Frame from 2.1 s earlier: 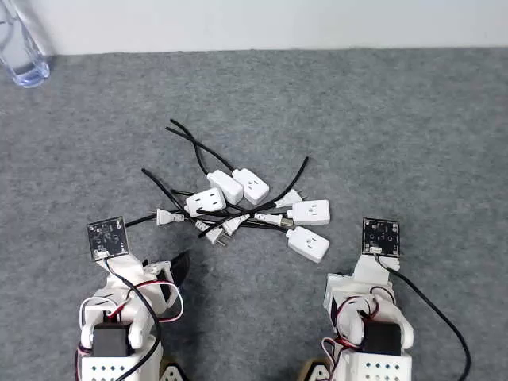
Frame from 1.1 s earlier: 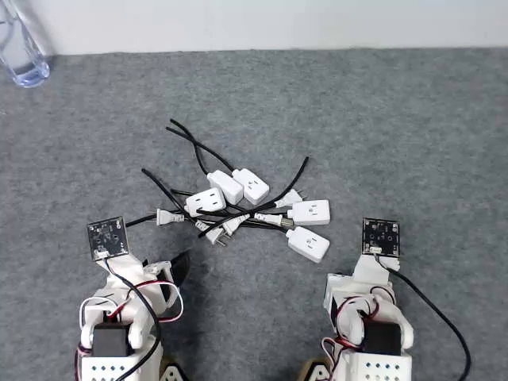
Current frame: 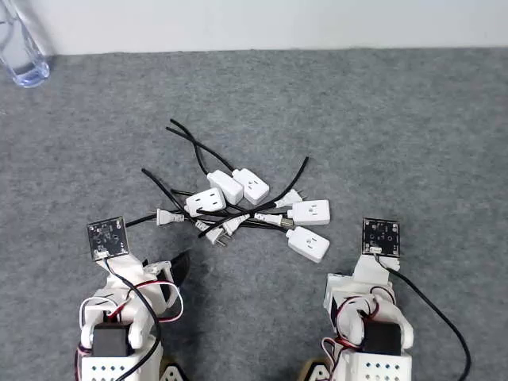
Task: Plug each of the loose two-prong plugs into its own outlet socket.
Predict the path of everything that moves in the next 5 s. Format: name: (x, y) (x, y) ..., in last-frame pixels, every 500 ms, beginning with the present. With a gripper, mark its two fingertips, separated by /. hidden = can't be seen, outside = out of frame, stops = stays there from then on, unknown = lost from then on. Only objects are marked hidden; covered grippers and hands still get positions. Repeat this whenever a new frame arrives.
left gripper: (146, 260)/(190, 249) (146, 260)/(190, 249) (146, 260)/(190, 249) (144, 251)/(187, 242) (130, 235)/(173, 228) (105, 228)/(150, 222) (106, 231)/(150, 225) (106, 231)/(150, 225) (104, 230)/(149, 224) (97, 222)/(145, 218) (90, 215)/(141, 212)
right gripper: (338, 274)/(377, 278) (338, 274)/(377, 278) (338, 274)/(377, 278) (334, 274)/(374, 276) (328, 259)/(369, 260) (329, 224)/(371, 227) (434, 181)/(462, 196) (503, 201)/(506, 235) (498, 208)/(500, 246) (448, 216)/(463, 240) (397, 224)/(425, 234)

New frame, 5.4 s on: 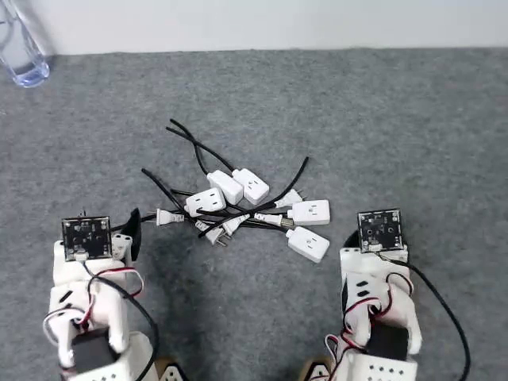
white socket with black cord: (191, 206) (191, 206) (191, 206) (191, 206) (191, 206) hidden hidden hidden (152, 210) (162, 229) (163, 227)
white socket with black cord: (293, 213) (293, 213) (293, 213) (293, 213) (293, 213) (293, 213) (291, 211) (290, 205) (256, 208) (252, 213) (252, 213)
white socket with black cord: (238, 175) (238, 175) (238, 175) (238, 175) (238, 175) (238, 175) (240, 171) (245, 164) stops
white plug with black cord: (190, 215) (190, 215) (190, 215) (190, 215) (190, 215) (189, 217) (188, 217) (189, 218) (171, 246) stops
white plug with black cord: (262, 206) (262, 206) (262, 206) (262, 206) (262, 206) (255, 209) (258, 201) (252, 193) (243, 202) stops
white plug with black cord: (261, 209) (261, 209) (261, 209) (261, 209) (261, 209) (261, 209) (261, 209) (260, 201) (250, 204) stops
white plug with black cord: (241, 209) (241, 209) (241, 209) (241, 209) (241, 209) (241, 209) (245, 202) (247, 185) (213, 202) (210, 206) (210, 206)
left gripper: (84, 210)/(137, 208) (116, 197)/(161, 212) (148, 184)/(185, 215) (170, 187)/(198, 225) (201, 190)/(217, 234) (200, 187)/(217, 227) (203, 189)/(216, 214) (208, 176)/(221, 193) (162, 194)/(179, 213) (143, 206)/(171, 237) (152, 209)/(176, 233)
right gripper: (357, 230)/(395, 229) (345, 232)/(382, 224) (332, 234)/(370, 219) (319, 236)/(355, 217) (319, 234)/(353, 215) (316, 234)/(350, 215) (316, 234)/(350, 215) (316, 234)/(350, 215) (316, 234)/(350, 215) (314, 234)/(346, 215) (314, 234)/(345, 215)

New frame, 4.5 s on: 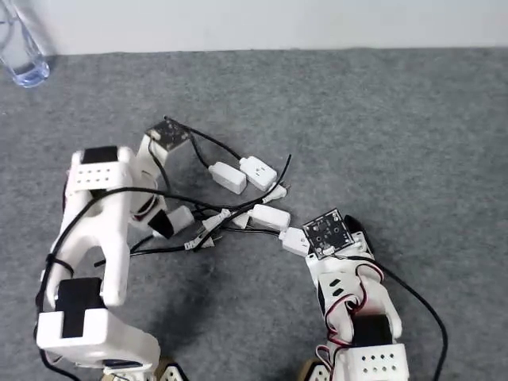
white socket with black cord: (162, 229) (163, 227) (142, 213) hidden hidden hidden hidden hidden (12, 211) (5, 229) (5, 251)
left gripper: (143, 206)/(171, 237) (152, 209)/(176, 233) (139, 196)/(159, 217) (66, 198)/(88, 213) (0, 235)/(16, 243) (0, 260)/(2, 262) (0, 258)/(2, 261) (0, 238)/(4, 242) (3, 210)/(23, 216) (1, 215)/(24, 224) (0, 238)/(22, 247)
right gripper: (314, 234)/(346, 215) (314, 234)/(345, 215) (313, 234)/(345, 215) (311, 237)/(343, 218) (306, 242)/(338, 222) (306, 242)/(338, 222) (309, 242)/(342, 224) (315, 237)/(351, 219) (330, 231)/(370, 220) (337, 228)/(379, 221) (334, 228)/(374, 220)

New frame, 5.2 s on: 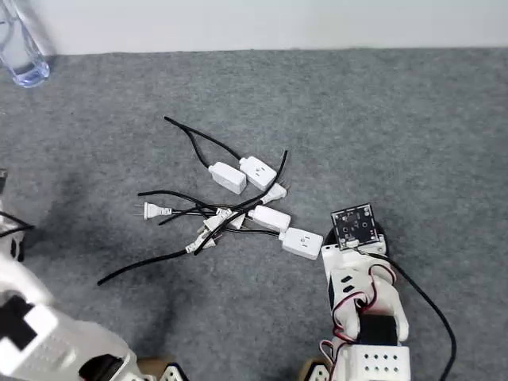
white socket with black cord: (252, 214) (252, 214) (252, 214) (252, 214) (252, 214) (252, 214) (257, 211) (260, 198) (261, 196) (263, 208) (264, 214)
white socket with black cord: (217, 168) (217, 168) (217, 168) (217, 168) (217, 168) (217, 168) (217, 167) (209, 166) (206, 163) (210, 160) (213, 159)
white socket with black cord: (245, 163) (245, 163) (245, 163) (245, 163) (245, 163) (245, 163) (245, 163) hidden hidden hidden (228, 161)
white plug with black cord: (242, 203) (242, 203) (242, 203) (242, 203) (242, 203) (242, 203) (243, 200) (239, 195) (238, 192) (241, 193) (242, 193)
white plug with black cord: (249, 209) (249, 209) (249, 209) (249, 209) (249, 209) (249, 209) (251, 209) (250, 200) (250, 195) (252, 198) (253, 199)
left gripper: (0, 248)/(22, 256) (52, 197)/(84, 215) (103, 147)/(146, 175) (150, 148)/(174, 184) (196, 149)/(202, 193) (227, 156)/(226, 203) (233, 161)/(241, 209) (227, 163)/(239, 202) (227, 165)/(239, 203) (232, 166)/(245, 213) (220, 170)/(235, 222)
right gripper: (333, 229)/(372, 220) (332, 229)/(372, 220) (332, 229)/(371, 220) (327, 231)/(365, 218) (323, 233)/(359, 217) (320, 235)/(356, 218) stops

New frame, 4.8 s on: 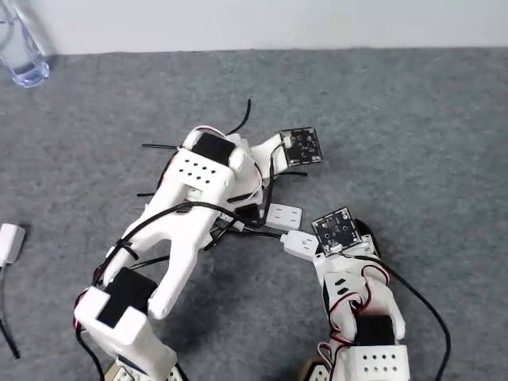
white socket with black cord: (286, 240) (286, 240) (286, 240) (286, 240) (286, 240) (284, 245) (283, 252) (279, 256) (234, 231) (213, 219) (145, 232)
white plug with black cord: (172, 256) (172, 256) (172, 256) (172, 256) (172, 256) (172, 256) (172, 256) (172, 256) (151, 245) (168, 250) (173, 252)
white plug with black cord: (253, 199) (253, 199) (253, 199) (253, 199) (253, 199) (253, 199) (253, 199) (253, 199) (244, 197) (244, 207) (245, 210)
left gripper: (235, 167)/(249, 219) (198, 175)/(214, 225) (94, 204)/(140, 219) (76, 223)/(127, 225) (79, 240)/(128, 235) (72, 242)/(119, 231) (62, 241)/(108, 225) (55, 242)/(99, 225) (11, 296)/(31, 268) (0, 324)/(19, 295) (0, 358)/(9, 341)
right gripper: (320, 237)/(356, 219) (320, 237)/(355, 217) (306, 236)/(342, 205) (299, 244)/(328, 210) (293, 254)/(315, 220) (292, 262)/(310, 228) (293, 270)/(306, 235) (290, 271)/(301, 247) (248, 249)/(257, 226) (231, 237)/(239, 215) (166, 249)/(168, 226)

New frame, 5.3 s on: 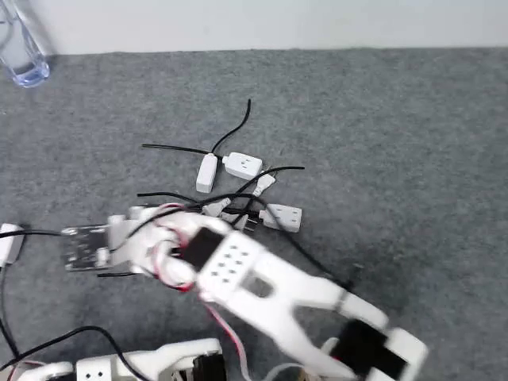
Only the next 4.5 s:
white socket with black cord: (95, 242) hidden hidden hidden (14, 275) stops
left gripper: (0, 379)/(0, 371) (0, 379)/(0, 371) (0, 379)/(1, 370) (0, 379)/(2, 366) (0, 379)/(5, 363) (0, 379)/(13, 361) (0, 379)/(21, 358) stops
right gripper: (118, 259)/(117, 235) (75, 274)/(67, 248) (52, 273)/(41, 239) (60, 249)/(52, 196) (86, 224)/(84, 159) (181, 194)/(198, 139) (276, 163)/(312, 119) (303, 196)/(332, 155) (287, 234)/(296, 191) (282, 238)/(282, 196)

